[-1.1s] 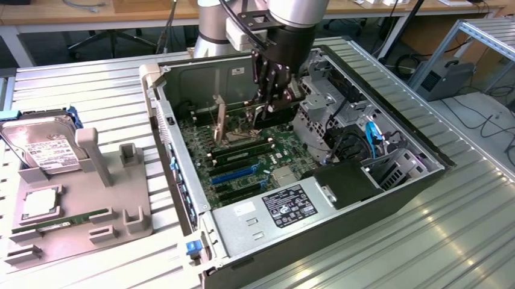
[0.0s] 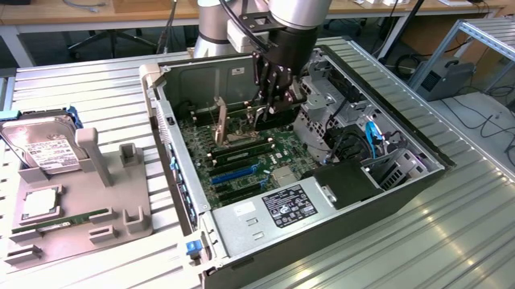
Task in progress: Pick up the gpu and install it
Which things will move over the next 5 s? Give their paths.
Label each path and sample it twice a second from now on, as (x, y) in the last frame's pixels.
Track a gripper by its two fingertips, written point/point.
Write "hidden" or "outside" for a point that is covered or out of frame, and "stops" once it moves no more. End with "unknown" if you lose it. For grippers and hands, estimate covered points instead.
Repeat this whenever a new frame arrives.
graphics card with metal bracket: (257, 121) (258, 122) (259, 123) (259, 124) (260, 124) (260, 126) (261, 127) (262, 128) stops

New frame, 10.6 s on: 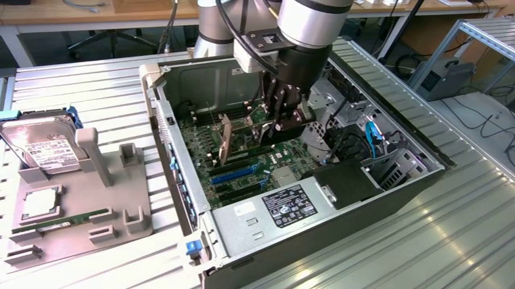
gripper: (269, 127)/(274, 134) (270, 128)/(273, 135) (267, 129)/(271, 137) (267, 131)/(270, 138) (266, 132)/(270, 140) (266, 133)/(269, 141) stops

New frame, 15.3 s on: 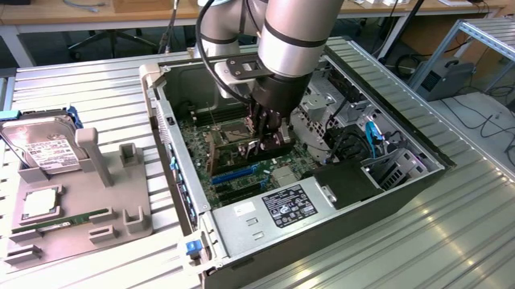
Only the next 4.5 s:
graphics card with metal bracket: (251, 154) (250, 153) (248, 152) (247, 152) (245, 152) (242, 153) (240, 154) (238, 157) (236, 159) (234, 161)
gripper: (257, 144)/(260, 151) (256, 143)/(260, 151) (254, 142)/(258, 149) (253, 142)/(257, 150) (252, 142)/(255, 149) (251, 143)/(254, 150) (247, 144)/(251, 151) (244, 147)/(248, 154) (241, 150)/(245, 156) (238, 153)/(242, 159)

